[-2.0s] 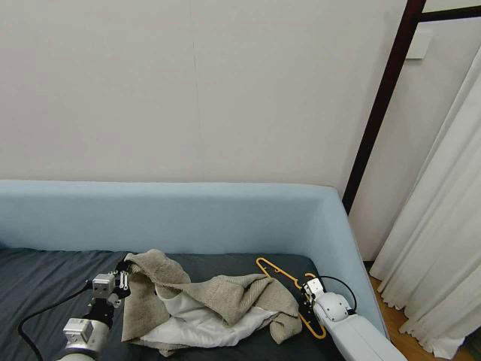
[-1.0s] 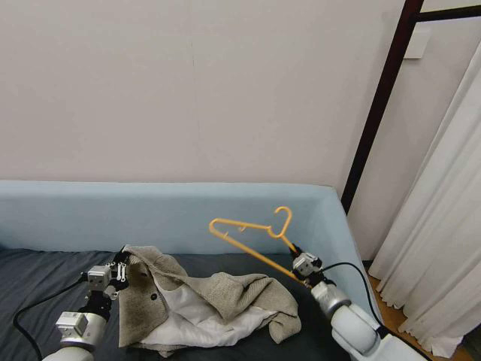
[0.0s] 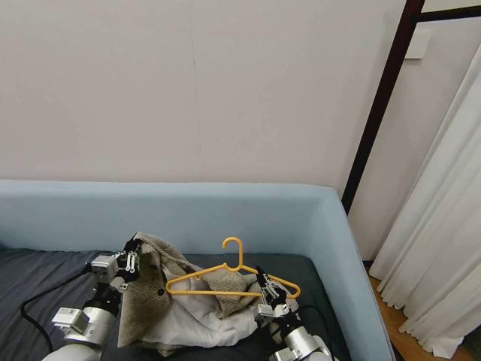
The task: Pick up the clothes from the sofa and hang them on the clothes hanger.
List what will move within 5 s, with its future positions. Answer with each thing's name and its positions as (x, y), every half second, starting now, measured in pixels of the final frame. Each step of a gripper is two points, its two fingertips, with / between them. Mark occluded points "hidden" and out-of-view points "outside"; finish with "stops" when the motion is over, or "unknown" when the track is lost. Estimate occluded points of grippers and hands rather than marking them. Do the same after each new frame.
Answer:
yellow plastic clothes hanger: (233, 275) (226, 277) (221, 272) (219, 256) (218, 261) (217, 266) (214, 254) (217, 257) (219, 264) (213, 266) (218, 265)
beige knit jacket: (204, 298) (204, 298) (207, 299) (216, 302) (216, 303) (216, 303) (213, 303) (214, 306) stops
robot's left gripper: (137, 235)/(137, 235) (143, 237)/(143, 237) (144, 240)/(144, 240) (160, 258)/(160, 258) (166, 264)/(166, 264) (153, 245)/(153, 245) (163, 272)/(163, 272) (162, 273)/(162, 273) (168, 270)/(168, 270) (179, 281)/(180, 281) (174, 283)/(174, 283)
robot's right gripper: (259, 269)/(258, 270) (255, 261)/(255, 262) (245, 269)/(244, 270) (243, 249)/(243, 250) (253, 243)/(252, 244) (246, 262)/(245, 263) (240, 245)/(239, 246) (248, 238)/(247, 239) (244, 256)/(243, 257) (238, 261)/(236, 262) (242, 265)/(240, 266)

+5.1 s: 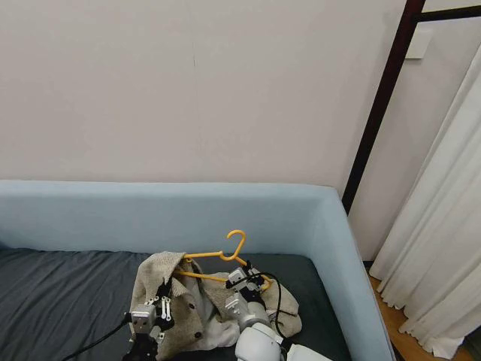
yellow plastic clothes hanger: (220, 265) (217, 270) (212, 272) (208, 264) (208, 253) (206, 246) (206, 244) (202, 244) (196, 245) stops
beige knit jacket: (213, 307) (212, 309) (210, 308) (209, 305) (208, 302) (208, 299) (207, 299) (204, 300) (202, 302) (202, 304) (203, 306)
robot's left gripper: (169, 280)/(169, 280) (176, 278)/(177, 278) (191, 282)/(191, 282) (191, 286)/(191, 286) (189, 283)/(190, 283) (174, 281)/(193, 286) (141, 236)/(172, 249) (151, 223)/(163, 249) (138, 233)/(147, 258) (171, 246)/(175, 269) (184, 248)/(186, 259)
robot's right gripper: (247, 263)/(245, 264) (245, 267)/(244, 268) (238, 270)/(236, 271) (239, 262)/(238, 263) (241, 251)/(240, 252) (236, 243)/(235, 243) (241, 239)/(239, 240) (235, 235)/(234, 236) (228, 236)/(226, 236) stops

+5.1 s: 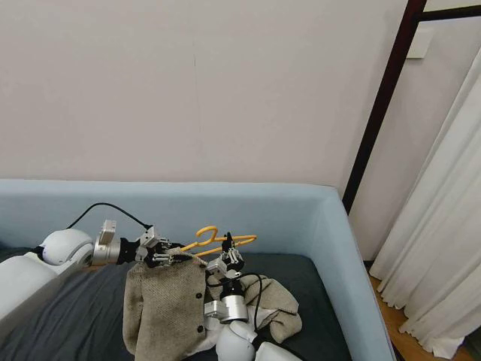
yellow plastic clothes hanger: (197, 247) (200, 244) (196, 235) (189, 221) (185, 214) (184, 214) (185, 214) (186, 215) (185, 214) (184, 214) (188, 212)
beige knit jacket: (203, 306) (203, 305) (202, 299) (199, 292) (196, 288) stops
robot's left gripper: (187, 249)/(189, 257) (190, 247)/(191, 249) (185, 238)/(186, 240) (176, 224)/(176, 226) (171, 218)/(172, 220) (174, 217)/(175, 219) (172, 220)/(173, 222) (172, 220)/(173, 222) (171, 221)/(172, 223) (170, 219)/(171, 221) (173, 218)/(174, 220)
robot's right gripper: (228, 235)/(226, 236) (229, 236)/(228, 237) (233, 229)/(219, 234) (248, 231)/(220, 243) (232, 252)/(208, 267) (228, 258)/(211, 270) (224, 258)/(219, 262) (220, 259)/(217, 261) (224, 254)/(212, 265) (223, 252)/(219, 256) (224, 247)/(224, 247)

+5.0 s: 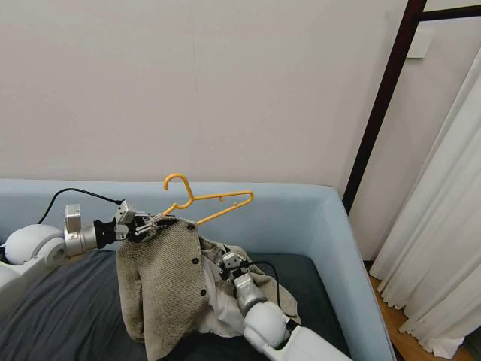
yellow plastic clothes hanger: (188, 212) (192, 217) (192, 218) (191, 217) (190, 217) (190, 215) (191, 214) (193, 218) (194, 219) (194, 212) (195, 209)
beige knit jacket: (198, 286) (203, 282) (203, 280) (202, 278) (200, 277) (201, 275) (202, 273) (205, 270) (208, 264) (208, 259) (207, 258)
robot's left gripper: (173, 218)/(174, 220) (176, 222)/(177, 224) (175, 227)/(175, 229) (174, 225)/(174, 227) (172, 224)/(173, 226) (172, 221)/(173, 223) (171, 220)/(172, 222) (175, 227)/(176, 229) (174, 226)/(175, 228) (179, 221)/(179, 223) (176, 231)/(177, 233)
robot's right gripper: (224, 247)/(224, 247) (247, 219)/(247, 219) (260, 205)/(260, 205) (264, 198)/(264, 198) (266, 213)/(256, 216) (279, 229)/(258, 239) (279, 215)/(269, 220) (276, 199)/(276, 199) (284, 181)/(284, 181) (278, 181)/(278, 181) (282, 171)/(282, 171)

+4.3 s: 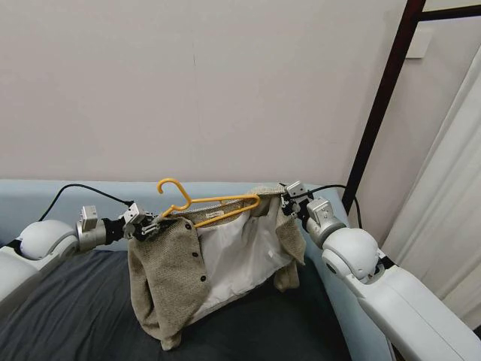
yellow plastic clothes hanger: (193, 214) (195, 210) (196, 207) (198, 203) (200, 203) (201, 203) (203, 203) (204, 203) (205, 203) (206, 205) (207, 209)
robot's left gripper: (173, 218)/(174, 220) (180, 232)/(181, 234) (170, 217)/(171, 218) (175, 209)/(176, 210) (182, 212)/(183, 212) (181, 209)/(182, 210) (184, 209)/(185, 210) (185, 210)/(186, 211) (186, 210)/(187, 211) (187, 214)/(187, 215) (187, 220)/(188, 221)
robot's right gripper: (280, 185)/(280, 185) (279, 175)/(279, 175) (281, 172)/(281, 172) (251, 193)/(251, 193) (245, 193)/(242, 195) (248, 191)/(228, 204) (258, 188)/(230, 204) (260, 187)/(247, 194) (259, 189)/(258, 189) (253, 176)/(253, 176) (249, 177)/(249, 177)

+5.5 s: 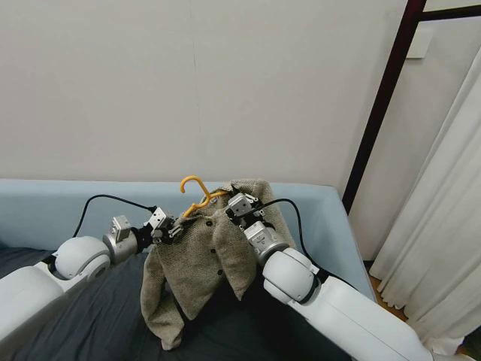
yellow plastic clothes hanger: (210, 208) (211, 206) (212, 209) (212, 217) (214, 225) (216, 231) (216, 234) (219, 222) (225, 209) (228, 174) (237, 151)
beige knit jacket: (213, 254) (213, 254) (213, 258) (214, 263) (215, 270) (216, 274) (216, 277) (217, 273) (226, 264) (236, 238) (238, 219)
robot's left gripper: (192, 218)/(193, 219) (193, 214)/(194, 215) (195, 212)/(196, 213) (194, 222)/(195, 223) (195, 230)/(195, 231) (199, 235)/(199, 236) (199, 237)/(199, 239) (195, 225)/(196, 227) (176, 199)/(186, 214) (159, 180)/(180, 201) (162, 194)/(189, 206)
robot's right gripper: (232, 189)/(231, 189) (232, 194)/(219, 201) (263, 171)/(236, 189) (269, 183)/(259, 210) (256, 203)/(255, 232) (255, 215)/(256, 234) (257, 224)/(258, 229) (261, 226)/(261, 228) (272, 214)/(271, 217) (275, 187)/(274, 189) (279, 164)/(277, 166)

